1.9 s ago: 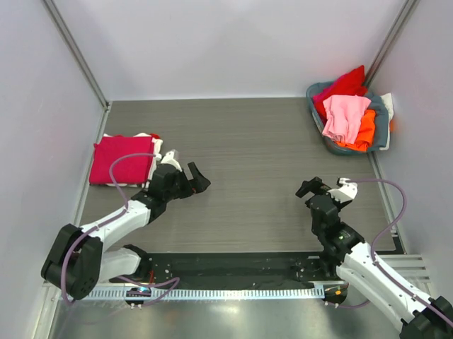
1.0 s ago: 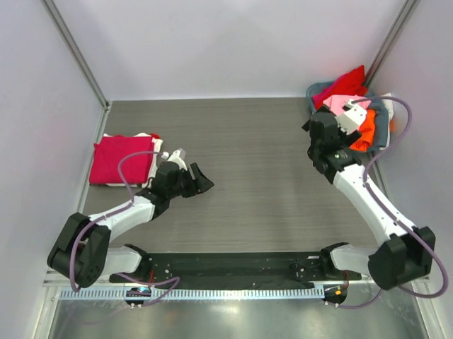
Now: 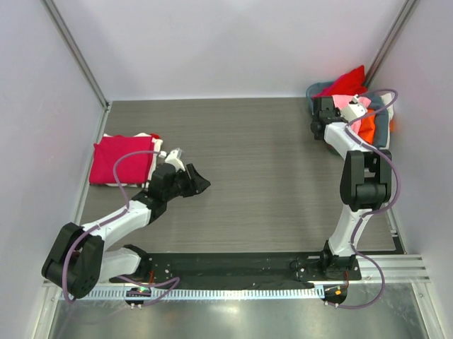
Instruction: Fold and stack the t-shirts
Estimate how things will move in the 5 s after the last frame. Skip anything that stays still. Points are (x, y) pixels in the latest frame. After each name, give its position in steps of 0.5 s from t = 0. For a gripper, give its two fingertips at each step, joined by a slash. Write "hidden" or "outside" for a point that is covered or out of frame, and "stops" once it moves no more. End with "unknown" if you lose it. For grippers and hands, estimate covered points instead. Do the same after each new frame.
pink t-shirt: (347, 117) (298, 71) (272, 113) (261, 146) (260, 147) (260, 148) (257, 154) (254, 160) (249, 163) stops
robot's left gripper: (201, 184)/(209, 182) (198, 183)/(207, 181) (193, 184)/(204, 182) (180, 181)/(200, 176) (175, 180)/(196, 175) (174, 180)/(195, 174) (174, 180)/(195, 174) (177, 182)/(197, 177) (193, 188)/(211, 186) (205, 174)/(220, 170) (218, 176)/(227, 173)
robot's right gripper: (335, 130)/(336, 130) (299, 50)/(300, 51) (289, 140)/(302, 155) (280, 165)/(298, 173) (250, 154)/(259, 154) (231, 147)/(241, 146) (232, 147)/(233, 147) (209, 184)/(227, 178) (252, 172)/(272, 172) (257, 159)/(272, 160) (253, 176)/(267, 175)

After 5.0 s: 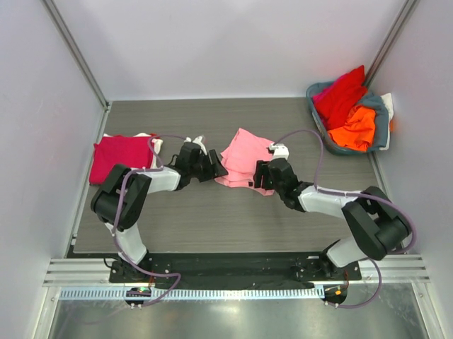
pink t-shirt: (249, 163) (251, 162) (251, 163) (246, 176) (243, 197) (232, 204) (223, 199) (221, 196) (213, 181) (212, 177) (210, 174)
robot's left gripper: (217, 176)/(227, 173) (222, 177)/(223, 177) (229, 182)/(229, 182) (235, 204)/(235, 204) (215, 242)/(215, 242) (177, 219)/(177, 219) (165, 193)/(165, 193) (169, 182)/(169, 182) (167, 146)/(168, 146) (169, 139)/(169, 139) (169, 140)/(169, 140)
robot's right gripper: (254, 177)/(269, 176) (247, 174)/(265, 172) (251, 172)/(266, 171) (260, 172)/(262, 172) (270, 170)/(271, 170) (290, 168)/(301, 173) (280, 170)/(294, 174) (268, 190)/(279, 193) (263, 203)/(276, 205) (249, 203)/(261, 203) (253, 195)/(254, 195)

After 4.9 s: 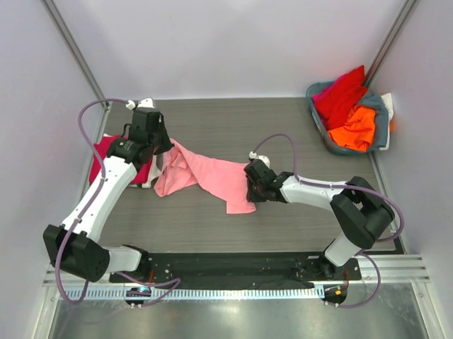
pink t-shirt: (210, 176) (207, 165) (209, 144) (206, 150) (203, 157) (207, 161) (217, 163) (222, 160) stops
robot's left gripper: (169, 142)/(169, 142) (166, 138)/(166, 138) (133, 121)/(133, 120) (133, 129)/(133, 129) (130, 127)/(130, 127) (116, 125)/(117, 125) (164, 108)/(166, 107) (160, 121)/(179, 108) (165, 171)/(180, 160) (166, 193)/(181, 183) (168, 198)/(181, 189)
robot's right gripper: (249, 198)/(252, 198) (259, 158)/(260, 158) (295, 125)/(295, 125) (313, 141)/(314, 141) (299, 149)/(300, 149) (301, 152)/(301, 152) (285, 131)/(300, 135) (279, 146)/(295, 151) (279, 188)/(291, 191) (282, 194)/(288, 196) (284, 184)/(284, 185)

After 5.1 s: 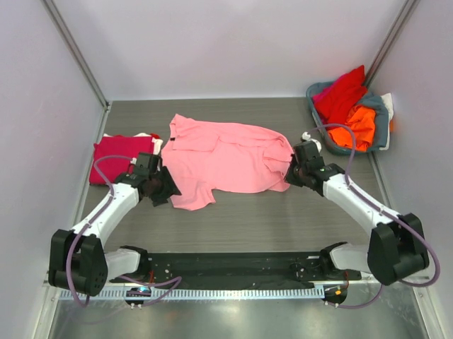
robot's left gripper: (169, 200)/(180, 193) (173, 205)/(180, 200) (179, 194)/(179, 194) (177, 190)/(185, 184) (172, 205)/(179, 201) (173, 205)/(180, 201) (174, 204)/(179, 200) (179, 199)/(184, 196) (186, 199)/(190, 196) (180, 205)/(183, 203) (175, 206)/(178, 204)
robot's right gripper: (287, 178)/(287, 179) (295, 180)/(295, 180) (299, 183)/(300, 183) (304, 189)/(304, 189) (298, 195)/(298, 195) stops

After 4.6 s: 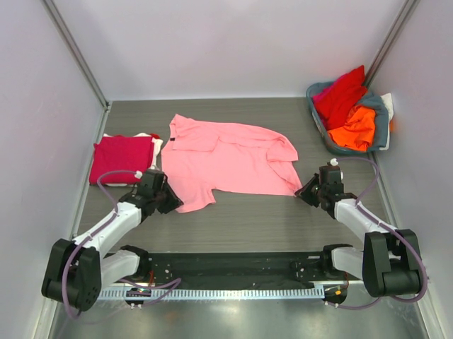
robot's left gripper: (179, 205)/(182, 203) (176, 206)/(178, 204) (180, 198)/(182, 196) (178, 204)/(179, 203) (172, 214)/(177, 211) (177, 214)/(182, 210) (179, 212)/(179, 212) (170, 191)/(171, 191) (167, 194)/(167, 194) (166, 194)/(166, 194) (152, 191)/(152, 191)
robot's right gripper: (297, 193)/(297, 194) (298, 193)/(298, 194) (298, 195)/(298, 195) (299, 195)/(299, 196) (299, 196)/(299, 196) (299, 196)/(299, 196) (299, 196)/(299, 196) (312, 181)/(312, 181) (307, 188)/(319, 200) (301, 194)/(313, 200) (295, 191)/(309, 195)

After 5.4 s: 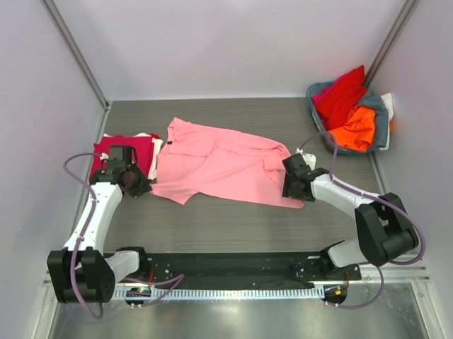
pink t-shirt: (223, 163) (220, 163) (219, 163) (219, 165) (219, 166) (219, 166) (218, 164) (221, 140) (209, 132) (220, 166) (216, 106)
robot's left gripper: (150, 189)/(150, 188) (146, 181)/(146, 181) (141, 180)/(141, 180) (141, 180)/(141, 180) (141, 181)/(141, 180) (142, 181)/(142, 181) (147, 182)/(147, 182) (137, 122)/(137, 122) (87, 86)/(88, 86) (107, 87)/(107, 87) (132, 56)/(132, 55)
robot's right gripper: (289, 195)/(305, 198) (283, 198)/(299, 198) (289, 197)/(304, 198) (292, 200)/(301, 201) (286, 205)/(294, 207) (288, 208)/(293, 210) (295, 200)/(295, 200) (297, 124)/(297, 124) (339, 92)/(339, 92) (350, 100)/(350, 100) (310, 86)/(310, 86)

